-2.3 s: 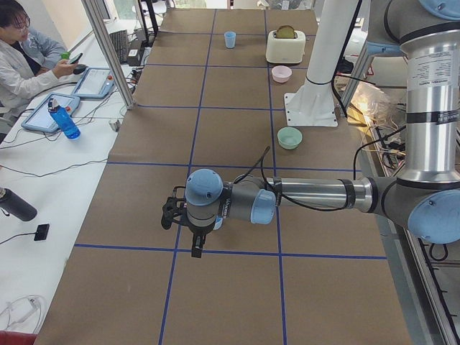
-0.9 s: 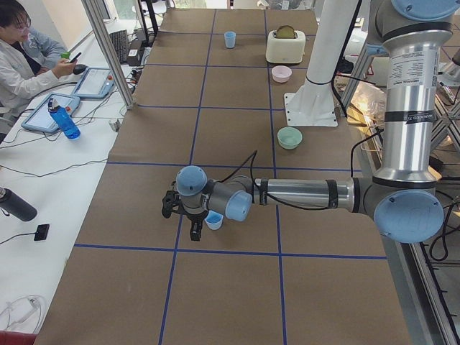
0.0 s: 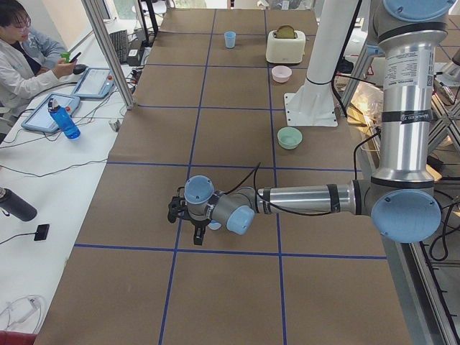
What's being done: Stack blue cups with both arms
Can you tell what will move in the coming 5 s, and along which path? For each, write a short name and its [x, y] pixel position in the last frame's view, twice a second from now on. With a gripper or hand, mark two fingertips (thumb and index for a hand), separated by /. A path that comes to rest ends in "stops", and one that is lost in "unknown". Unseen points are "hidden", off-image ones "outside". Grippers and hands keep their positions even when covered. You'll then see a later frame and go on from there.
light blue cup: [213, 218] [213, 218] [213, 218] [213, 217] [212, 212] [209, 195] [202, 160] [210, 143] [217, 126] [226, 111] [229, 106]
robot's left gripper: [200, 240]/[204, 218] [207, 239]/[211, 218] [210, 236]/[213, 219] [212, 231]/[214, 222] [213, 225]/[213, 225] [209, 205]/[209, 205] [202, 162]/[202, 161] [212, 133]/[212, 133] [218, 127]/[218, 127] [226, 113]/[226, 112] [232, 107]/[232, 106]
robot's right gripper: [233, 6]/[233, 1] [233, 8]/[233, 2] [234, 11]/[233, 6] [234, 12]/[233, 8] [234, 12]/[233, 8] [234, 12]/[233, 8] [234, 15]/[233, 11] [235, 19]/[233, 15] [230, 23]/[227, 19] stops

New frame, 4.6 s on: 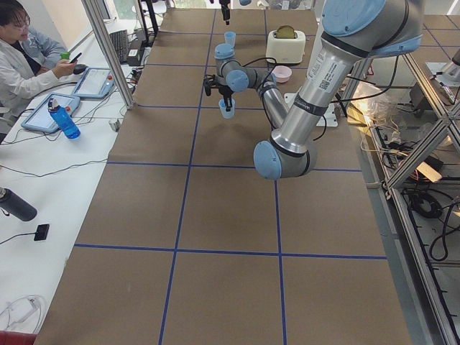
robot's left gripper: [228, 111]/[228, 111] [232, 106]/[232, 106] [233, 106]/[233, 105] [232, 104]/[232, 104] [231, 104]/[231, 103] [231, 104]/[231, 103] [231, 104]/[231, 103] [231, 103]/[231, 103] [231, 104]/[231, 102] [231, 105]/[230, 99] [229, 104]/[228, 94]
robot's right gripper: [228, 24]/[225, 20] [228, 26]/[225, 22] [228, 30]/[225, 26] [227, 33]/[224, 28] [227, 33]/[224, 29] [228, 34]/[225, 29] [228, 34]/[225, 29] [228, 34]/[226, 30] stops

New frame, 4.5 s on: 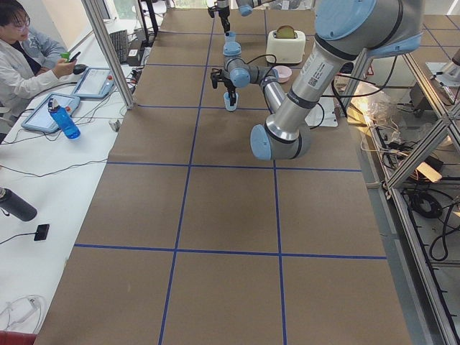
light blue cup: [230, 40] [229, 38] [227, 37] [226, 38] [225, 45] [223, 51] [227, 62] [231, 74] [230, 80] [230, 85] [230, 87]
black smartphone: [74, 58] [74, 58] [74, 58] [74, 58] [74, 58] [74, 58] [74, 59] [71, 57] [58, 49] [52, 43] [61, 40]
hand on the left: [71, 63]/[76, 61] [71, 63]/[76, 61] [71, 63]/[76, 62] [71, 63]/[76, 62] [71, 64]/[76, 62] [71, 64]/[76, 62] [71, 65]/[76, 63] [68, 63]/[73, 63] [56, 52]/[62, 54] [55, 50]/[60, 51] [66, 60]/[71, 58]
hand on the right: [66, 59]/[72, 61] [66, 59]/[72, 61] [67, 59]/[72, 61] [67, 60]/[72, 61] [67, 60]/[72, 61] [67, 60]/[72, 62] [57, 62]/[62, 64] [45, 63]/[50, 65] [45, 52]/[51, 54] [48, 43]/[55, 45] [59, 39]/[65, 40]
robot's left gripper: [231, 105]/[231, 100] [230, 104]/[228, 94] [225, 104]/[223, 92] [216, 111]/[216, 98] [208, 119]/[210, 107] [200, 134]/[203, 120] [195, 155]/[201, 141] [197, 167]/[203, 152] stops
robot's right gripper: [228, 35]/[226, 33] [228, 35]/[227, 33] [227, 34]/[227, 34] [225, 29]/[224, 29] [218, 24]/[218, 23] [219, 39]/[219, 39] [225, 57]/[225, 57] [231, 68]/[231, 68] [231, 75]/[231, 75] [228, 79]/[228, 79] [228, 81]/[228, 81]

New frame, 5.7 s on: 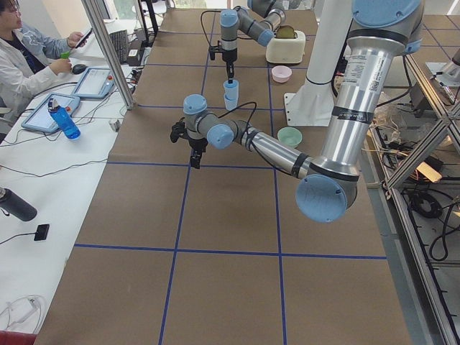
black smartphone: [83, 39] [81, 42] [79, 45] [78, 45] [78, 45] [78, 45] [78, 45] [78, 45] [78, 45] [75, 44] [67, 41]
hand on the right: [78, 37]/[84, 36] [75, 39]/[82, 39] [73, 42]/[80, 41] [73, 41]/[80, 41] [73, 41]/[80, 41] [73, 41]/[80, 41] [73, 41]/[80, 41] [73, 41]/[80, 41] [73, 41]/[80, 42] [70, 40]/[77, 41] [64, 37]/[71, 39]
robot's left gripper: [197, 168]/[203, 153] [197, 168]/[203, 153] [197, 167]/[203, 152] [197, 167]/[203, 152] [197, 166]/[203, 151] [197, 166]/[203, 151] [197, 165]/[203, 150] [191, 164]/[197, 147] [176, 165]/[186, 148] [161, 183]/[174, 165] [150, 227]/[165, 205]
robot's right gripper: [230, 83]/[230, 83] [230, 83]/[229, 83] [228, 84]/[228, 84] [228, 84]/[228, 84] [227, 85]/[227, 84] [228, 85]/[227, 83] [227, 84]/[225, 77] [215, 61]/[215, 53] [202, 33]/[204, 25] [203, 18]/[205, 10] [216, 3]/outside

